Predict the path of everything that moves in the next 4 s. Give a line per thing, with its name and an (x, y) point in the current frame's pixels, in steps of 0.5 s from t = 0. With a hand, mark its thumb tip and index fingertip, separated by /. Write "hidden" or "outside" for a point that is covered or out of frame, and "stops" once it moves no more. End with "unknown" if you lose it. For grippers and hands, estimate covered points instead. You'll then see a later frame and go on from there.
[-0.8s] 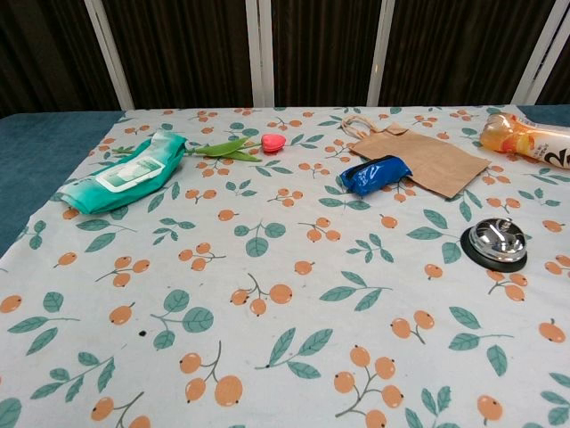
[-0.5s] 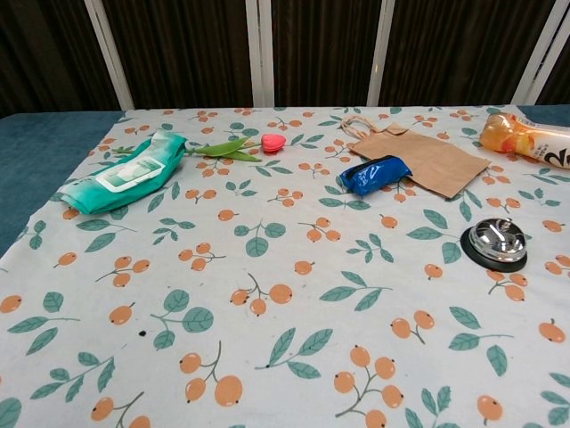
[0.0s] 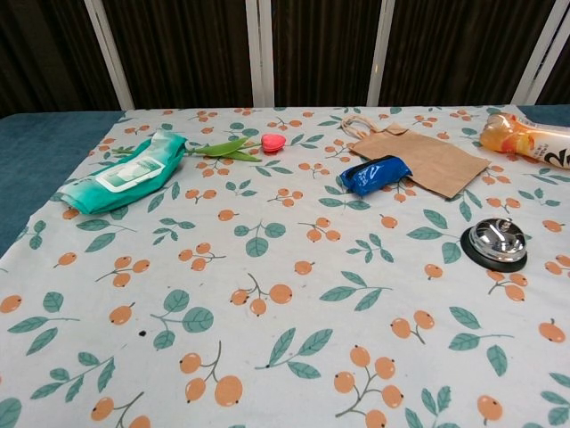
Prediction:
five-fingered robot hand: outside outside outside (507, 185)/(461, 140) (485, 212)/(446, 171) (463, 227)/(429, 189) (469, 179)/(433, 136) outside outside

